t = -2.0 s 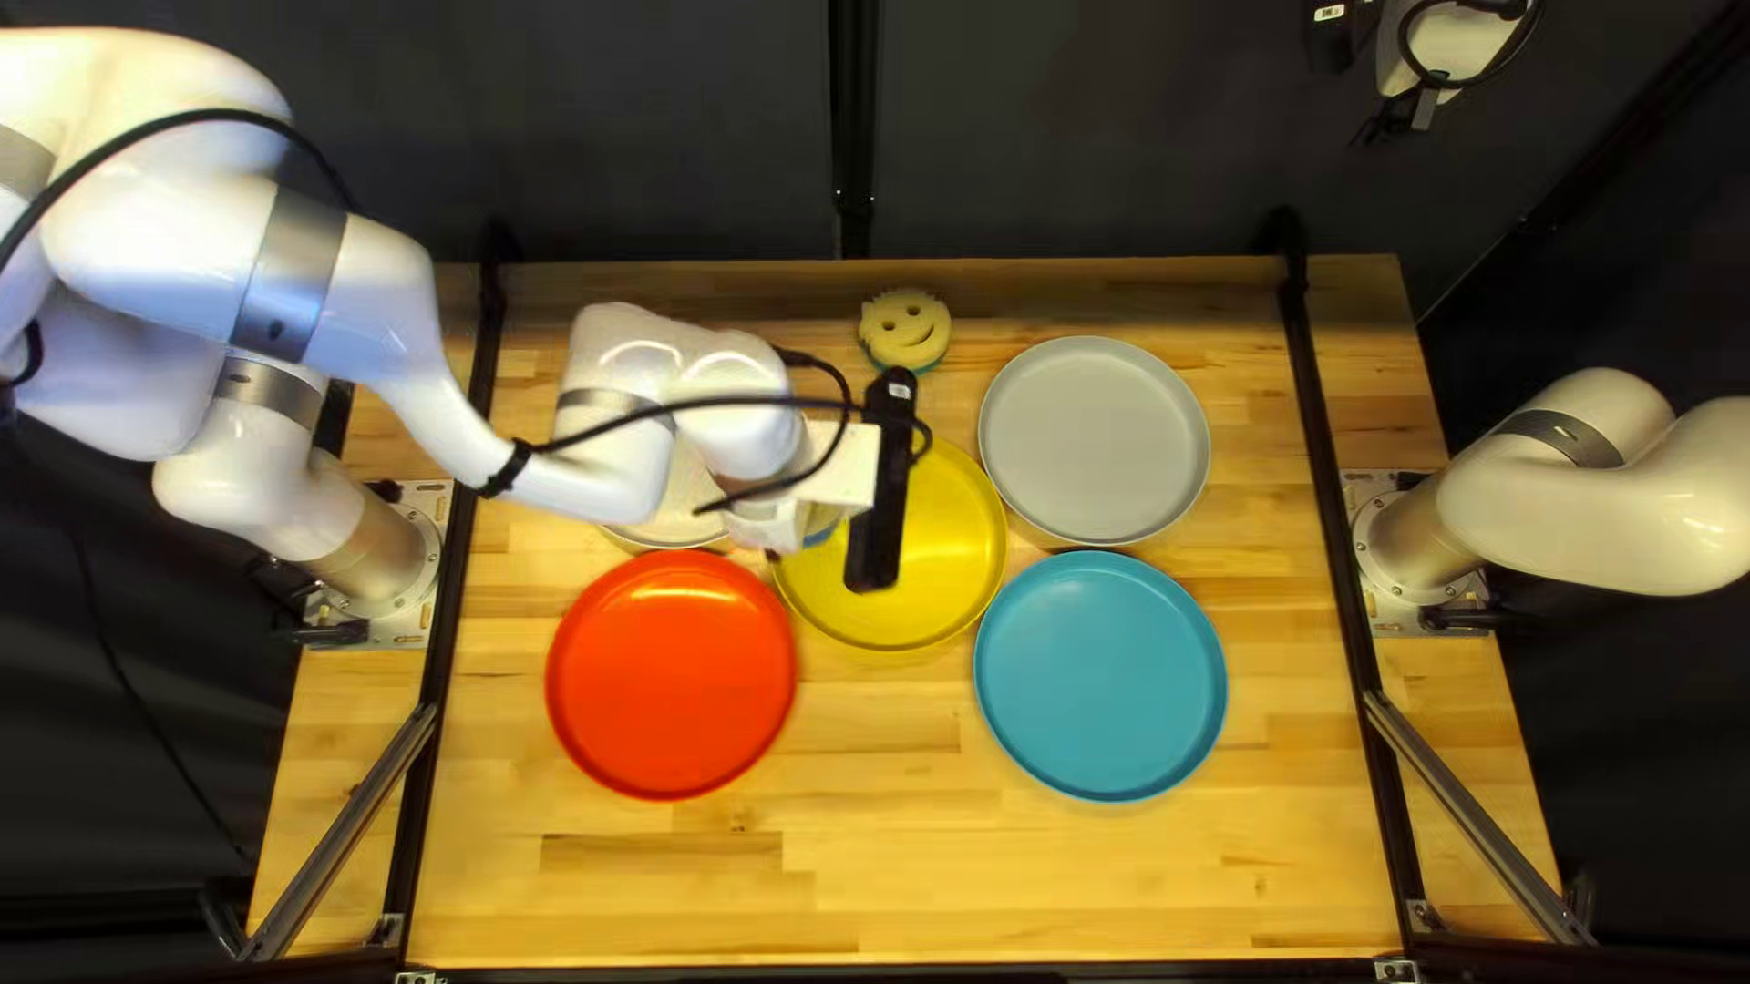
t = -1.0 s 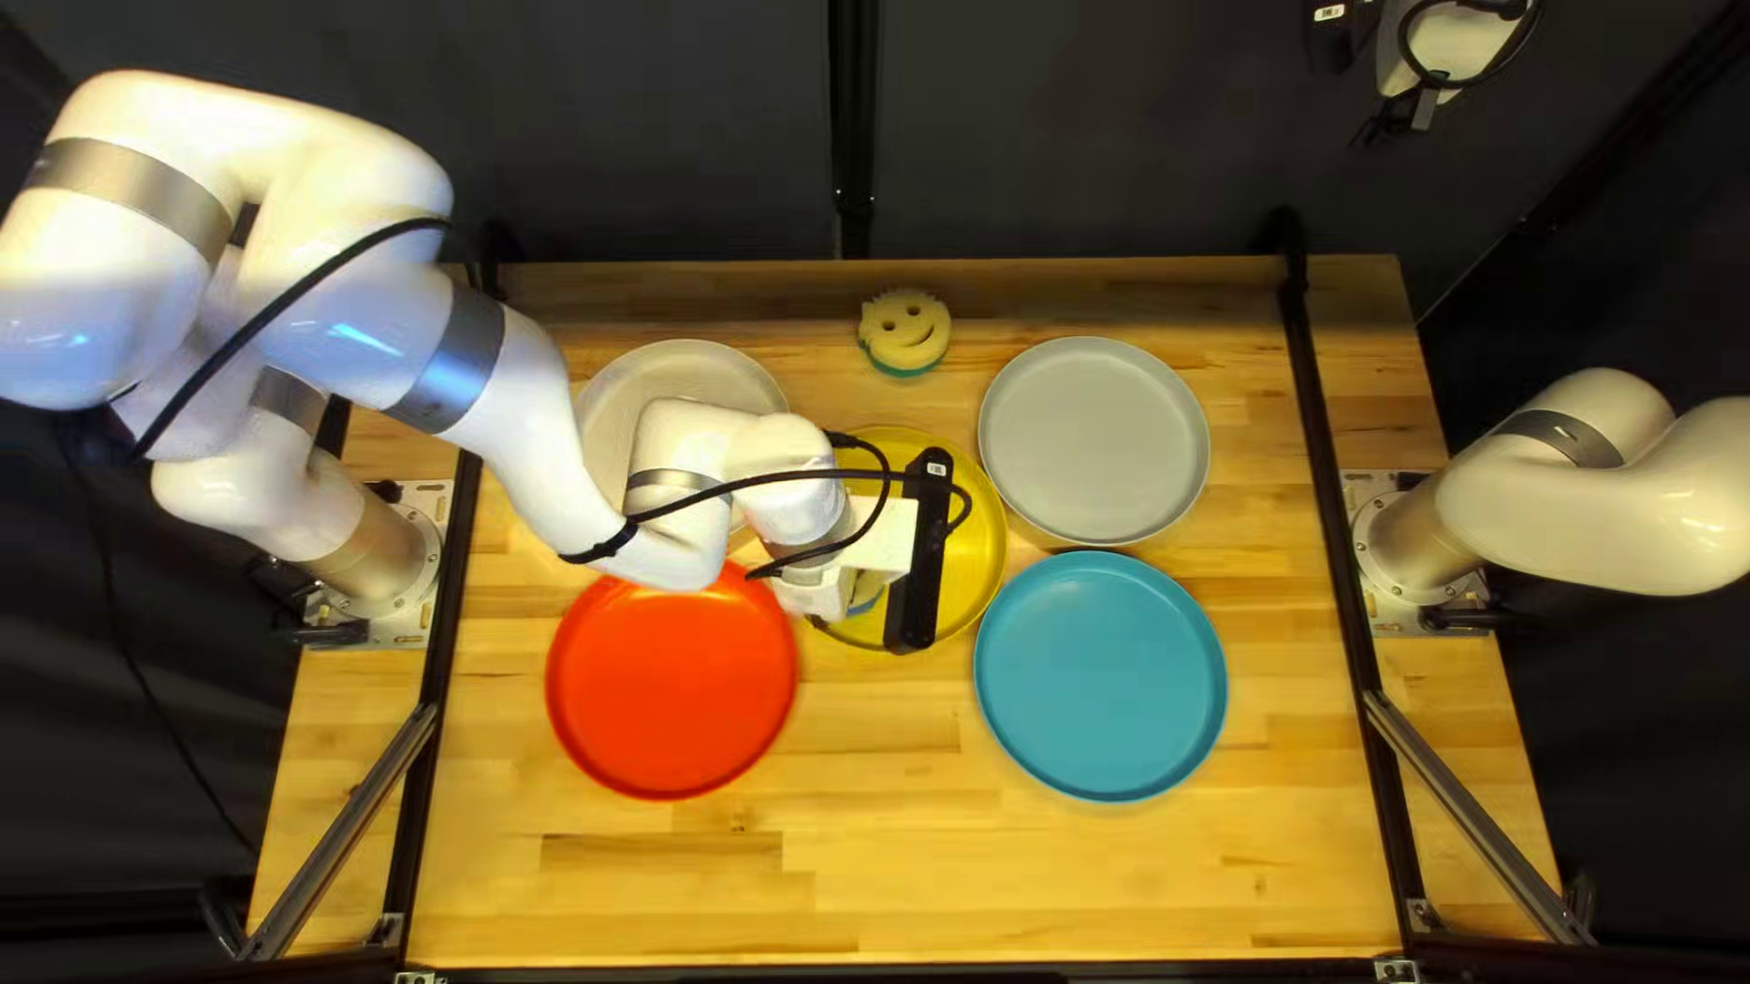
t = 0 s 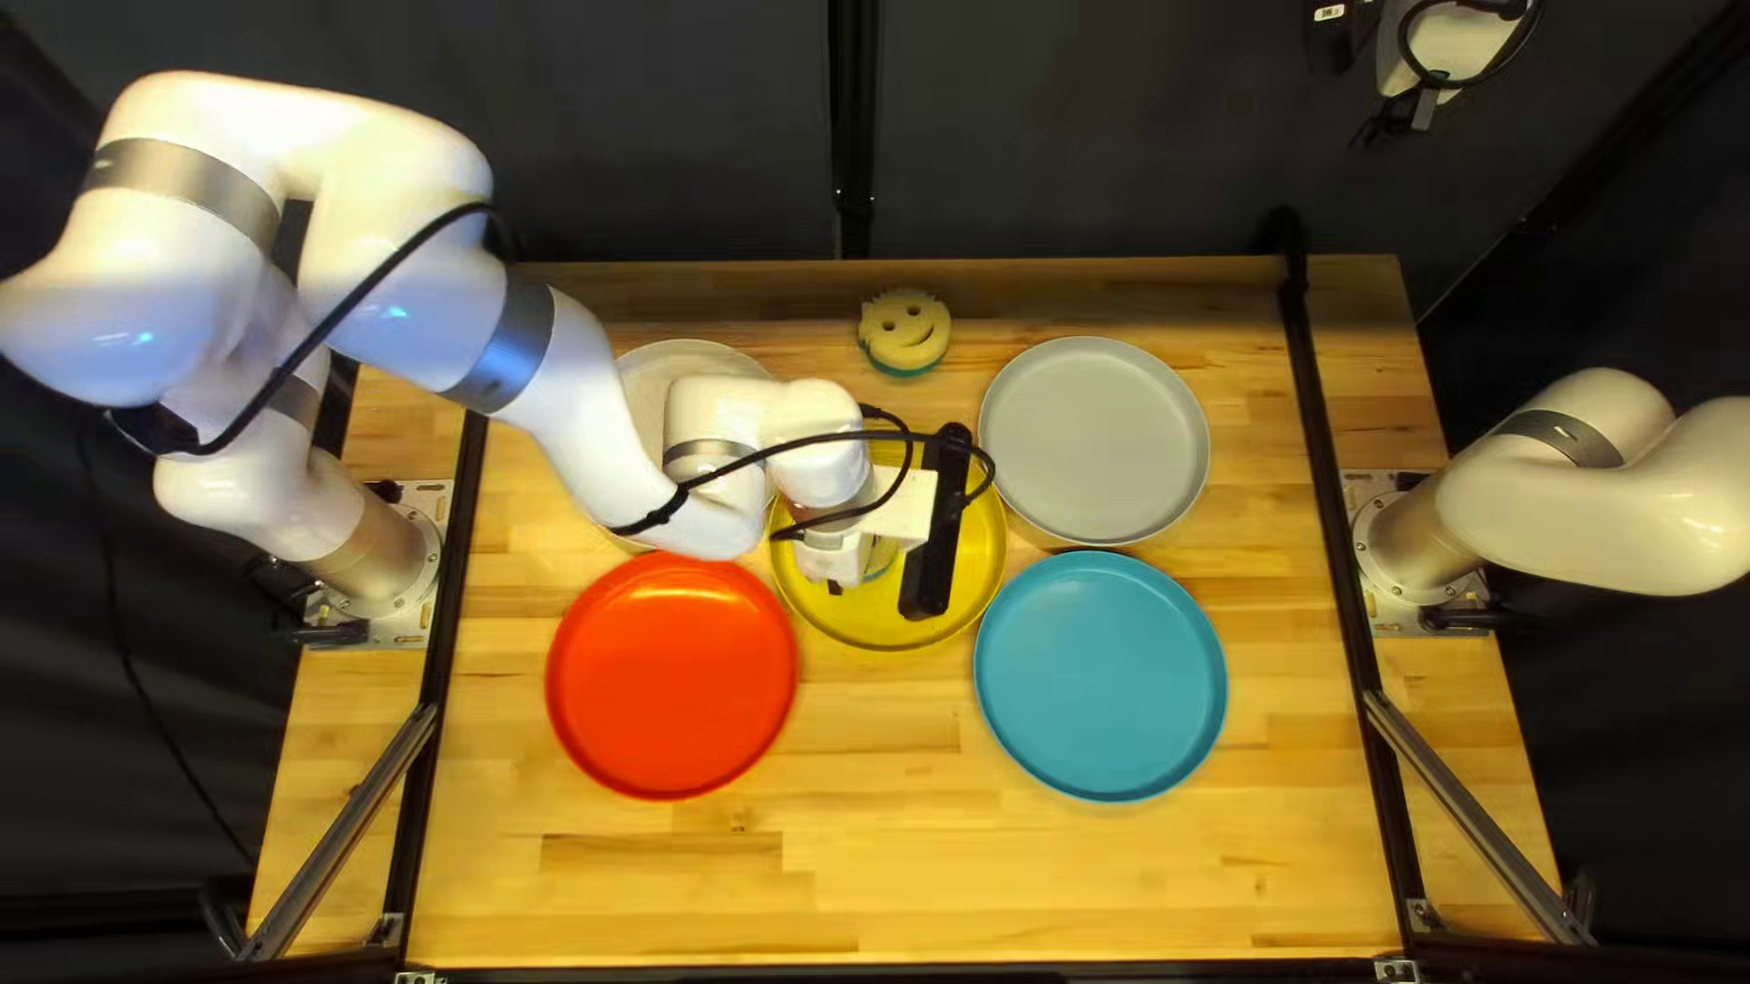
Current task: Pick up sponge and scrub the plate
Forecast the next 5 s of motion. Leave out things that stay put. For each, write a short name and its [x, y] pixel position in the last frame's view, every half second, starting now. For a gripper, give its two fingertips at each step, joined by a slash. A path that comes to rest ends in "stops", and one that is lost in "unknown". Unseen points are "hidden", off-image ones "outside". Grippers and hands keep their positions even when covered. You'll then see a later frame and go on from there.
yellow smiley sponge: [856, 544] [874, 586] [886, 536] [890, 555] [894, 574] [884, 564] [905, 520] [920, 547] [914, 589] [917, 540] [893, 540]
robot's left gripper: [847, 560]/[847, 560] [866, 604]/[866, 604] [879, 559]/[879, 559] [891, 526]/[891, 526] [886, 587]/[886, 587] [876, 590]/[876, 590] [900, 529]/[900, 529] [913, 564]/[913, 564] [906, 613]/[906, 613] [928, 553]/[928, 553] [883, 545]/[883, 545]

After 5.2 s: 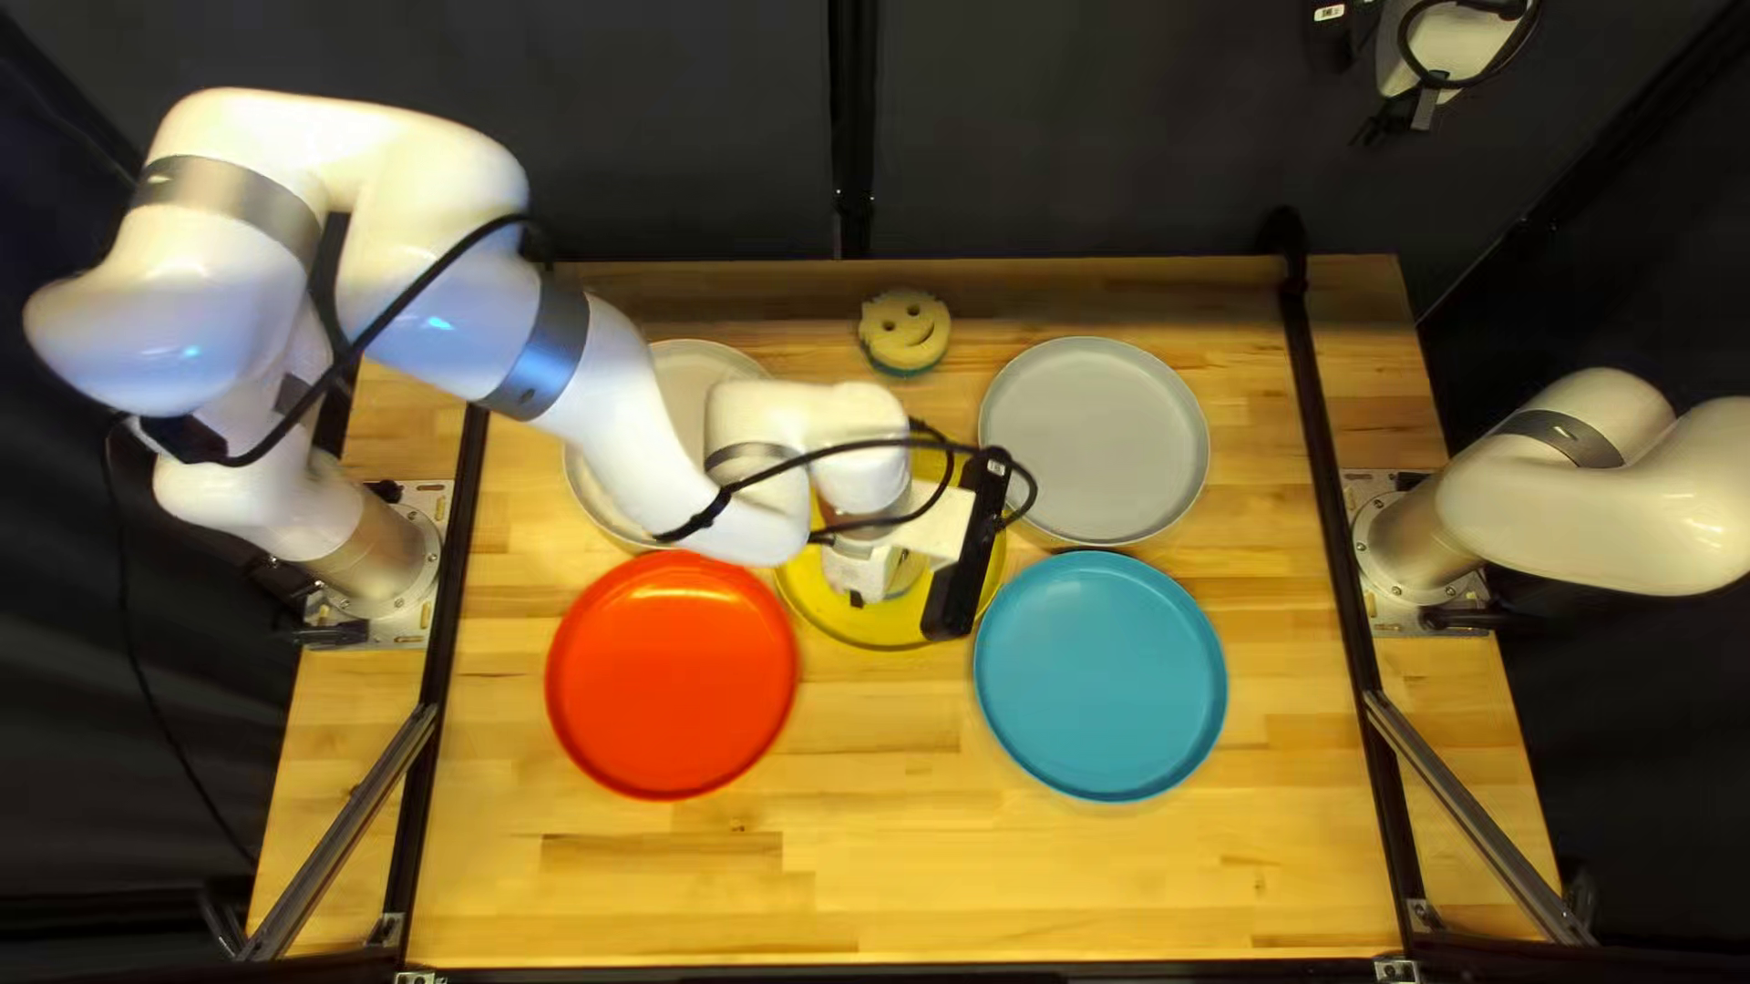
yellow smiley sponge: [875, 558] [865, 597] [878, 547] [877, 555] [876, 562] [873, 587] [864, 681] [880, 744] stops
robot's left gripper: [872, 570]/[872, 570] [857, 619]/[857, 619] [873, 569]/[873, 569] [907, 536]/[907, 536] [909, 601]/[909, 601] [865, 589]/[865, 589] [880, 686]/[880, 686] [875, 777]/[875, 777] [878, 715]/[846, 813] [817, 526]/[789, 619] [699, 307]/[674, 396]

